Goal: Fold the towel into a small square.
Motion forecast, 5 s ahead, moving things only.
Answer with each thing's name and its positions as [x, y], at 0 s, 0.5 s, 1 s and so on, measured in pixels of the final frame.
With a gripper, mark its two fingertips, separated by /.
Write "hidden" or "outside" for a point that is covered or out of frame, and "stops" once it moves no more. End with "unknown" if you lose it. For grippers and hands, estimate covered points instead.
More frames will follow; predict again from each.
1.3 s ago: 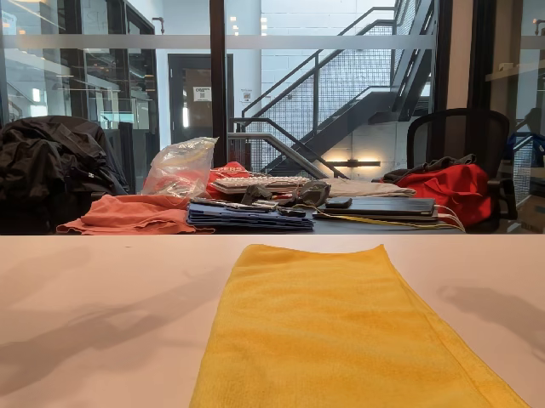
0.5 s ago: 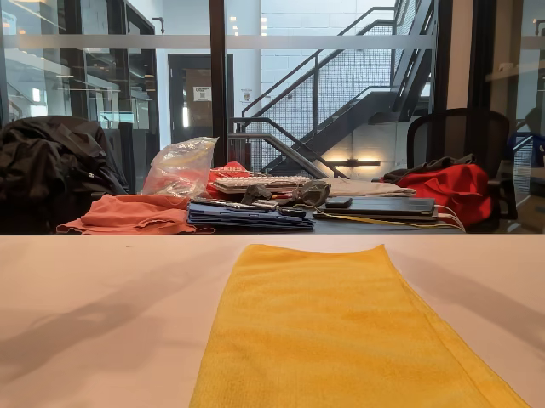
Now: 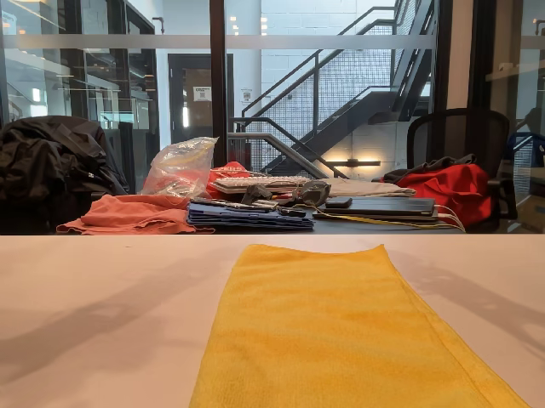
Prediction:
left gripper: outside outside outside outside outside [133, 98]/[137, 93] [118, 110]/[123, 106] [116, 103]/[121, 99] [147, 154]/[163, 146] [145, 134]/[166, 120] [133, 92]/[158, 70]
right gripper: outside outside outside outside outside [445, 158]/[450, 162] [449, 161]/[455, 165] [460, 174]/[466, 177] [454, 217]/[489, 221] [446, 290]/[494, 288] [438, 368]/[493, 358]

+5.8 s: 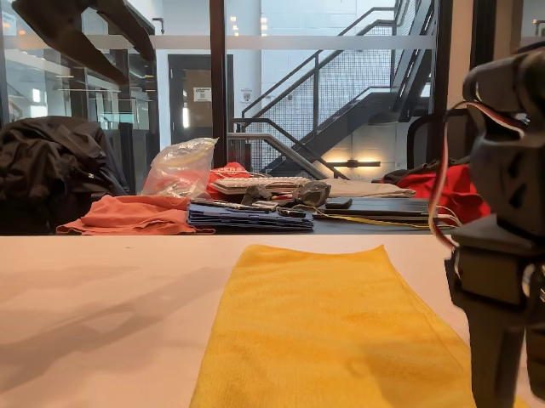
yellow towel: [344, 349] [346, 349] [316, 344] [293, 300] [299, 259] [317, 260] [327, 269] [327, 282] stops
left gripper: [126, 83]/[152, 60] [112, 50]/[135, 25] [104, 50]/[125, 24] [98, 51]/[119, 26] [98, 52]/[118, 26] [97, 51]/[117, 26] [96, 51]/[117, 25] [96, 51]/[117, 25] [96, 50]/[117, 25] outside outside
right gripper: [494, 406]/[543, 401] [498, 406]/[536, 406] [402, 351]/[429, 349] [331, 244]/[354, 247] [331, 179]/[346, 188] [348, 188]/[360, 198] [346, 186]/[365, 202] [343, 148]/[378, 178] [369, 108]/[404, 142] outside outside

